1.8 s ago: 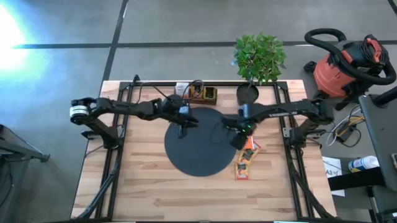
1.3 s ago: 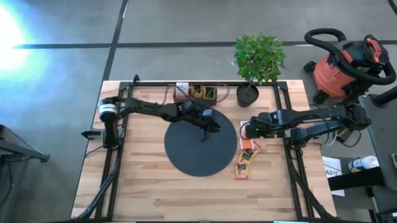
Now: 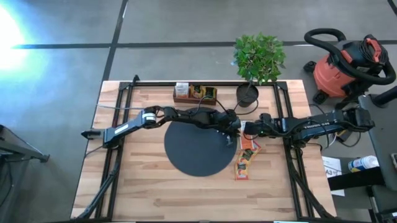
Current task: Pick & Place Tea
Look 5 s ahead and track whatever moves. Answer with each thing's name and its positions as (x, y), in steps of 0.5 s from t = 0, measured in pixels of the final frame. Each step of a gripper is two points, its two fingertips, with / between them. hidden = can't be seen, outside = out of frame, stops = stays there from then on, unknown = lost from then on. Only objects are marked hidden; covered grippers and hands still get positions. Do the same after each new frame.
white and orange tea bag: (247, 128) (246, 128) (245, 128) (244, 128) (240, 127) (236, 124) (228, 123) (224, 122) (221, 120) (215, 116) (195, 100)
robot's left gripper: (240, 132)/(241, 136) (241, 131)/(242, 134) (240, 133)/(240, 136) (239, 133)/(240, 136) (238, 131)/(238, 134) (227, 110)/(228, 113) (222, 111)/(223, 114) (217, 114)/(218, 117) (214, 115)/(215, 119) (213, 114)/(213, 114) (184, 99)/(184, 99)
robot's right gripper: (249, 130)/(253, 131) (247, 130)/(250, 131) (244, 129)/(247, 129) (242, 129)/(245, 130) (243, 130)/(243, 130) (240, 124)/(240, 124) (232, 122)/(232, 122) (226, 121)/(226, 121) (223, 118)/(223, 118) (221, 119)/(222, 118) (221, 117)/(224, 111)

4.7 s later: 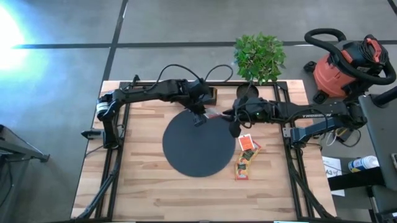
white and orange tea bag: (212, 113) (184, 90) (182, 90) (182, 92) (182, 92) hidden (180, 90) stops
robot's left gripper: (206, 112)/(206, 112) (176, 89)/(176, 89) (176, 88)/(176, 88) (175, 91)/(175, 91) (175, 88)/(175, 90) (176, 85)/(177, 88) (206, 124)/(206, 128) (227, 137)/(227, 141) (240, 152)/(240, 156) (239, 148)/(240, 151) (240, 145)/(241, 148)
robot's right gripper: (222, 117)/(223, 114) (222, 118)/(224, 111) (222, 119)/(225, 113) (223, 119)/(226, 113) (223, 119)/(226, 114) (225, 122)/(228, 117) (250, 141)/(256, 137) (247, 140)/(252, 138) (246, 140)/(251, 137) (244, 142)/(248, 138) (243, 143)/(248, 140)

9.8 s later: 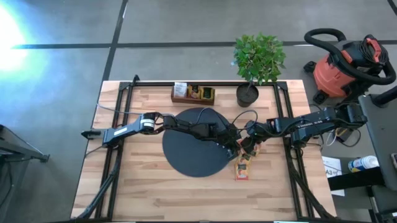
orange tea bag with white border: (245, 144) (245, 144) (244, 145) (243, 145) (243, 143) (244, 141) (236, 137) (229, 133) (227, 131) (225, 129) (223, 130)
robot's left gripper: (240, 145)/(241, 148) (240, 145)/(241, 148) (239, 143)/(240, 146) (237, 145)/(238, 147) (238, 144)/(240, 147) (236, 138)/(237, 141) (225, 125)/(226, 127) (223, 124)/(224, 127) (221, 129)/(222, 132) stops
robot's right gripper: (243, 145)/(246, 141) (242, 145)/(246, 142) (243, 147)/(247, 143) (242, 145)/(245, 142) (243, 144)/(245, 143) (243, 138)/(243, 138) (237, 130)/(237, 130) (229, 131)/(229, 130) (226, 127)/(226, 127) (225, 125)/(225, 125) (225, 129)/(225, 128)

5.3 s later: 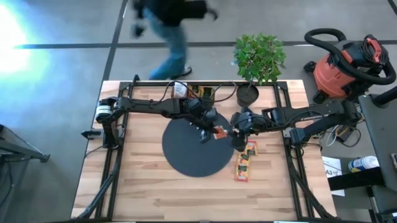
orange tea bag with white border: (220, 132) (215, 151) (209, 138) (204, 125) (198, 112) (199, 120) (199, 128) (201, 133) (203, 135) (204, 135) (206, 128)
robot's left gripper: (219, 131)/(219, 131) (213, 149)/(213, 149) (213, 144)/(213, 144) (221, 141)/(221, 141) (198, 113)/(198, 113) (184, 111)/(184, 111) (194, 133)/(194, 133) (200, 134)/(200, 134) (203, 133)/(203, 133) (204, 135)/(204, 135) (201, 131)/(203, 135)
robot's right gripper: (227, 134)/(229, 128) (234, 129)/(231, 121) (235, 120)/(234, 112) (238, 124)/(236, 116) (240, 122)/(240, 115) (218, 117)/(219, 112) (210, 128)/(210, 122) (209, 135)/(208, 126) (211, 137)/(210, 127) (211, 133)/(210, 130) (214, 131)/(214, 131)

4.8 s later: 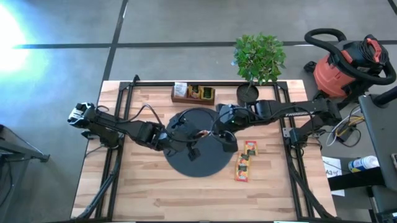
orange tea bag with white border: (204, 134) (210, 119) (215, 103) (213, 103) (214, 103) (213, 103) (208, 99) (198, 110) (193, 131) (199, 129) (201, 127)
robot's left gripper: (202, 131)/(203, 133) (199, 125)/(202, 128) (194, 108)/(196, 107) (198, 106)/(198, 104) (209, 104)/(209, 102) (211, 104)/(211, 104) (209, 101)/(209, 101) (192, 110)/(193, 110) (189, 130)/(189, 130) (193, 130)/(193, 130) (196, 127)/(196, 127)
robot's right gripper: (212, 134)/(212, 134) (221, 105)/(221, 105) (224, 97)/(224, 97) (221, 98)/(222, 98) (222, 98)/(222, 98) (221, 99)/(221, 98) (221, 100)/(222, 97) (216, 127)/(217, 121) (212, 120)/(213, 116) (204, 130)/(203, 125) (200, 131)/(199, 125)

